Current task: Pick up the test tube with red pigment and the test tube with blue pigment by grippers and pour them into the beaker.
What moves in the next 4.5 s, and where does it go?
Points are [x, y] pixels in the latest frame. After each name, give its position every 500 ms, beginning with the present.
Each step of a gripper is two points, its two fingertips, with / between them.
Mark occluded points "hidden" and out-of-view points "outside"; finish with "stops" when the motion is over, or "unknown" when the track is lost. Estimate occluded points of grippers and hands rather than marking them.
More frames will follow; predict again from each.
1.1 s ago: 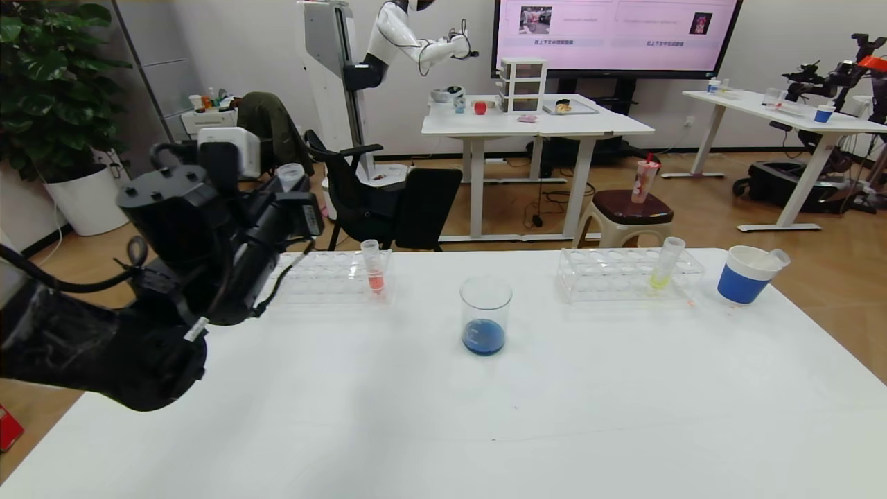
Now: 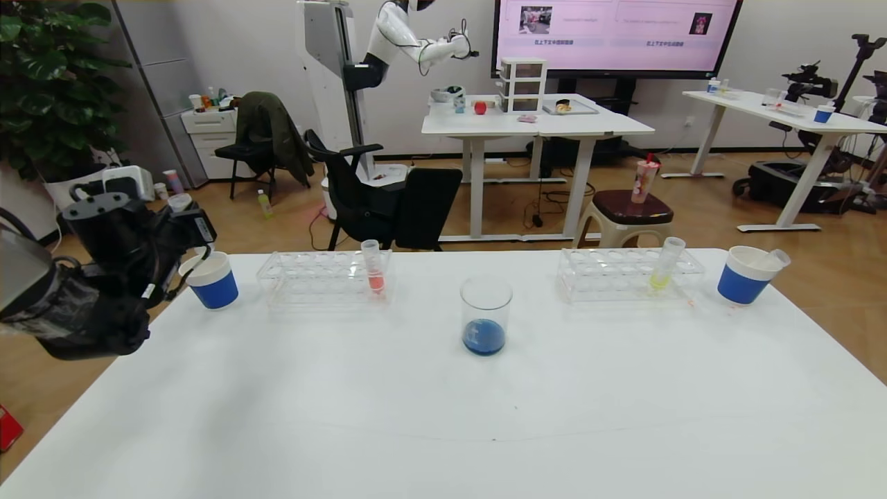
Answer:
empty clear test tube: [195, 236] [203, 253] [207, 266] [205, 271] [203, 276] stops
robot's left gripper: [178, 208]/[194, 205] [187, 229]/[203, 226] [174, 242]/[221, 233] [170, 222]/[232, 211] [210, 177]/[278, 173] [140, 160]/[232, 167] outside/[72, 223] outside outside outside

